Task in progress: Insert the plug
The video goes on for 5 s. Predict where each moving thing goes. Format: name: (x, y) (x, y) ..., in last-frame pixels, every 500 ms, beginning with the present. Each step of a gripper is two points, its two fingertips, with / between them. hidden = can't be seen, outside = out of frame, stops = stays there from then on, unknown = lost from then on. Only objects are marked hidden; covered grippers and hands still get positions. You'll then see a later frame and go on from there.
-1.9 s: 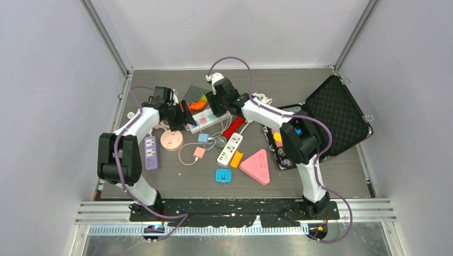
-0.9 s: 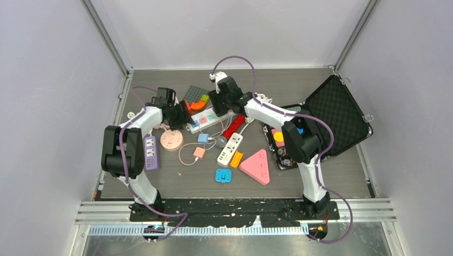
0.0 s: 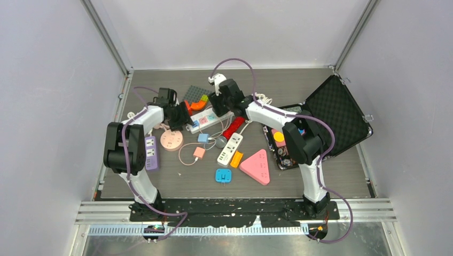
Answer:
robot's left gripper: (183, 128)/(193, 124) (184, 129)/(193, 124) (185, 129)/(194, 124) (186, 128)/(195, 124) (187, 128)/(195, 123) (187, 128)/(195, 123) (187, 127)/(196, 123) (187, 127)/(196, 123) (183, 122)/(195, 116) (176, 119)/(193, 113) (175, 124)/(192, 118)

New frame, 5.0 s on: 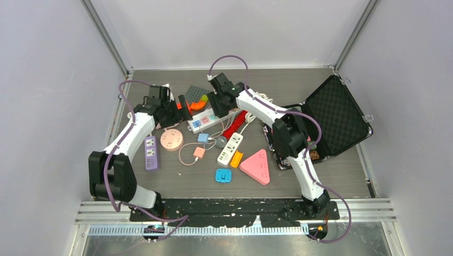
robot's left gripper: (175, 124)/(192, 118) (175, 126)/(192, 120) (175, 127)/(191, 120) (173, 127)/(190, 120) (171, 124)/(188, 118) (178, 134)/(193, 129) (195, 151)/(209, 150) (200, 163)/(219, 167) (215, 167)/(235, 173) (215, 175)/(233, 179) (217, 172)/(229, 175)
robot's right gripper: (218, 113)/(229, 108) (218, 114)/(229, 109) (217, 115)/(229, 110) (217, 113)/(229, 108) (214, 99)/(232, 94) (234, 113)/(247, 111) (236, 156)/(249, 150) (244, 152)/(260, 145) (260, 140)/(279, 139) stops

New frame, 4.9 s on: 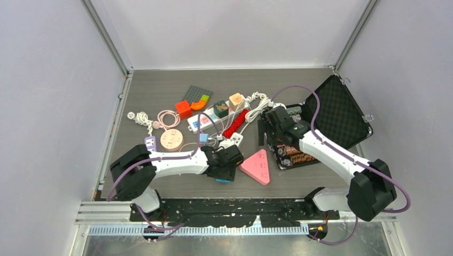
blue square plug adapter: (224, 175) hidden (212, 107) (212, 107) (211, 107) (211, 109) (216, 114) (217, 122) (216, 126) (213, 124) (210, 121)
robot's left gripper: (218, 175)/(230, 177) (212, 142)/(225, 144) (203, 111)/(216, 113) (206, 108)/(217, 115) (206, 108)/(217, 117) (201, 103)/(219, 117) (198, 104)/(211, 127) (201, 110)/(211, 132) (212, 125)/(214, 132) (209, 126)/(210, 129) (208, 124)/(209, 127)
robot's right gripper: (260, 142)/(277, 140) (248, 127)/(264, 125) (229, 110)/(243, 105) (216, 97)/(227, 92) (215, 107)/(220, 104) (214, 110)/(215, 109) (221, 113)/(222, 110) (224, 124)/(224, 120) (220, 128)/(220, 124) (221, 136)/(218, 119) (213, 125)/(213, 121)

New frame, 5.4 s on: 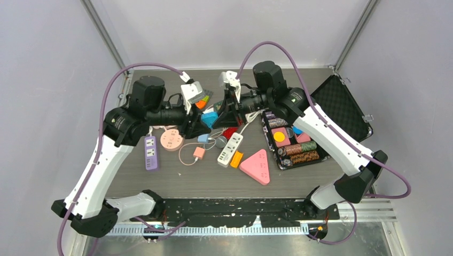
blue square plug adapter: (210, 120) (211, 118) (211, 120) (211, 121) (210, 121) (207, 114) (205, 107) (205, 100) (204, 99) (199, 107) (195, 105)
robot's left gripper: (207, 120)/(212, 130) (208, 122)/(213, 132) (210, 126)/(211, 130) (211, 126)/(212, 130) (211, 128)/(212, 132) (210, 129)/(211, 132) (202, 108)/(203, 110) (205, 97)/(206, 98) (204, 104)/(205, 104) (199, 112)/(201, 112) (187, 105)/(189, 105)
robot's right gripper: (213, 125)/(212, 121) (213, 125)/(213, 121) (214, 128)/(213, 125) (213, 129)/(213, 125) (214, 130)/(213, 126) (215, 133)/(216, 115) (229, 125)/(237, 109) (232, 121)/(243, 109) (232, 119)/(244, 110) (228, 113)/(242, 113) (208, 104)/(214, 103)

